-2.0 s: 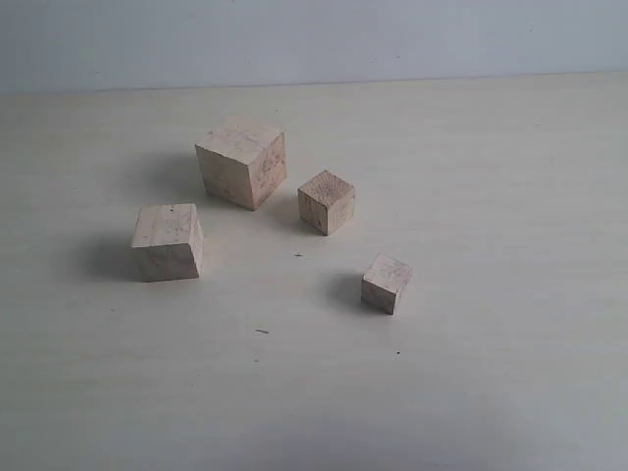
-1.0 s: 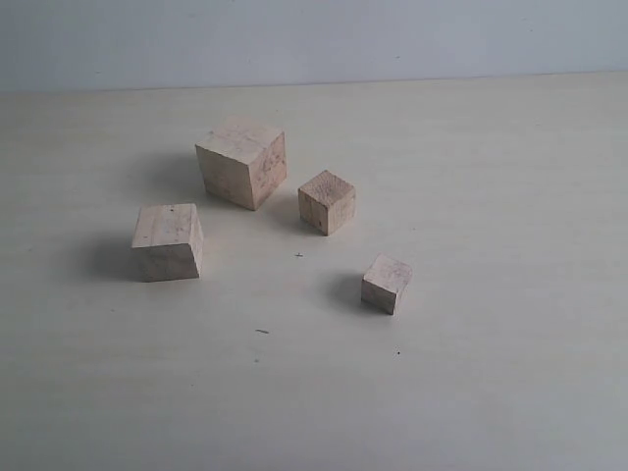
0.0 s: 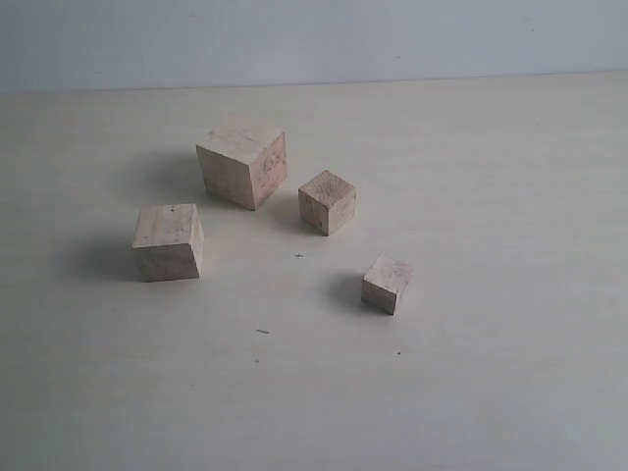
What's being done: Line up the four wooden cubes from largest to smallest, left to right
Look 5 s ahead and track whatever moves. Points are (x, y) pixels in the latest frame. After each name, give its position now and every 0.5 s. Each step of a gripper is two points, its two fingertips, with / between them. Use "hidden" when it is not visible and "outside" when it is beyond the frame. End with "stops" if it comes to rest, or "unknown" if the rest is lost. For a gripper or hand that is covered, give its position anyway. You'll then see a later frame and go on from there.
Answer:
largest wooden cube: (241, 163) (241, 163) (241, 163) (241, 163) (241, 163) (241, 163) (241, 163) (241, 163) (241, 163) (239, 162) (93, 161)
robot's right gripper: outside (329, 138)/(329, 138) (284, 94)/(292, 89) (233, 138)/(279, 85) (218, 138)/(265, 87) (204, 146)/(250, 98) (222, 138)/(267, 96) (218, 156)/(261, 115) (220, 170)/(260, 131) (218, 160)/(250, 126) (71, 144)/(100, 92)

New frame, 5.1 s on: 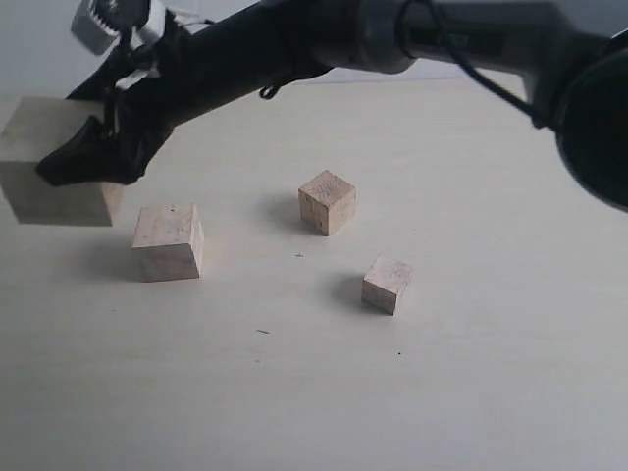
largest wooden cube: (64, 161) (54, 220) (126, 236) (170, 225) (170, 227) stops
second-largest wooden cube: (169, 241) (169, 241) (198, 235) (242, 228) stops
robot's right gripper: (39, 172)/(64, 112) (28, 240)/(43, 174) (113, 251)/(127, 197) (160, 234)/(171, 186) (161, 235)/(174, 190) (162, 238)/(175, 191) (134, 191)/(157, 135) (272, 118)/(302, 79) (365, 117)/(404, 80) (334, 158)/(383, 119) (318, 192)/(369, 159)

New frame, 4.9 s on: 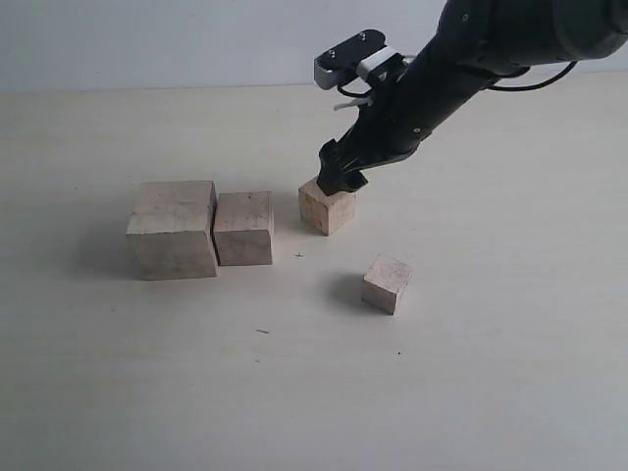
second-smallest darker wooden cube: (327, 202) (327, 202) (328, 203) (311, 218) (298, 228) (292, 230) (286, 232) stops
robot's right gripper: (322, 188)/(373, 153) (310, 217)/(356, 183) (321, 221)/(348, 199) (327, 253)/(328, 215) (308, 254)/(306, 216) (298, 259)/(297, 221) (297, 259)/(295, 221) (295, 269)/(294, 225) (289, 246)/(291, 195) (299, 209)/(309, 159) (370, 250)/(398, 213)

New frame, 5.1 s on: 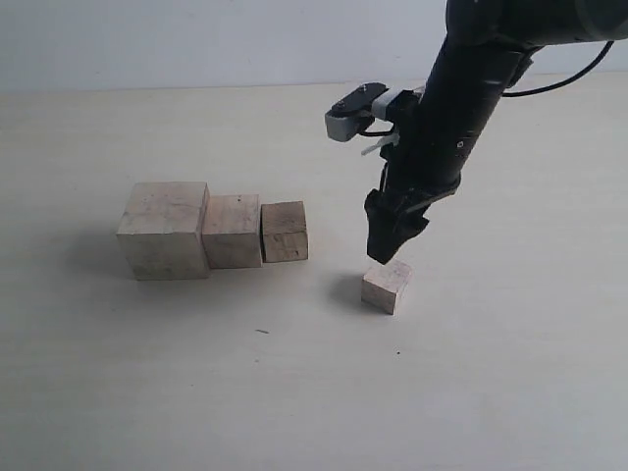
smallest wooden cube: (387, 284) (387, 284) (387, 284) (387, 284) (387, 284) (387, 284) (390, 280) (353, 250) (324, 230) (318, 235) (315, 235)
robot's right gripper: (374, 257)/(403, 222) (370, 296)/(402, 257) (371, 290)/(405, 250) (373, 300)/(406, 262) (374, 298)/(404, 264) (371, 294)/(401, 259) (387, 300)/(409, 274) (368, 258)/(371, 223) (326, 256)/(327, 224) (322, 257)/(323, 225) (316, 246)/(319, 214)

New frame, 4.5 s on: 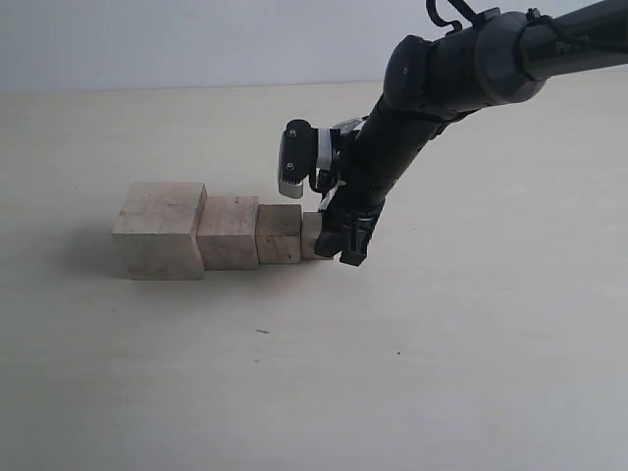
robot's right gripper: (321, 256)/(323, 224) (316, 247)/(319, 215) (317, 252)/(318, 220) (312, 254)/(315, 222) (309, 256)/(318, 209) (313, 233)/(329, 185) (351, 218)/(361, 199) (350, 229)/(350, 229) (341, 242)/(341, 242) (332, 239)/(332, 239) (330, 239)/(330, 239)

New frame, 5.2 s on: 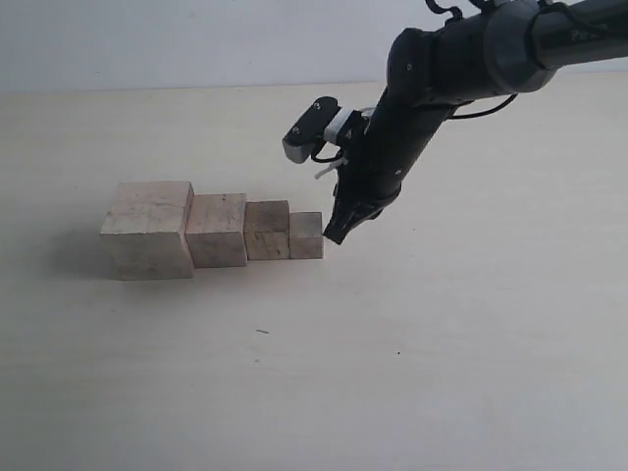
robot's right gripper: (344, 225)/(344, 225) (374, 150)/(374, 150) (419, 62)/(420, 62) outside outside outside outside outside outside stops

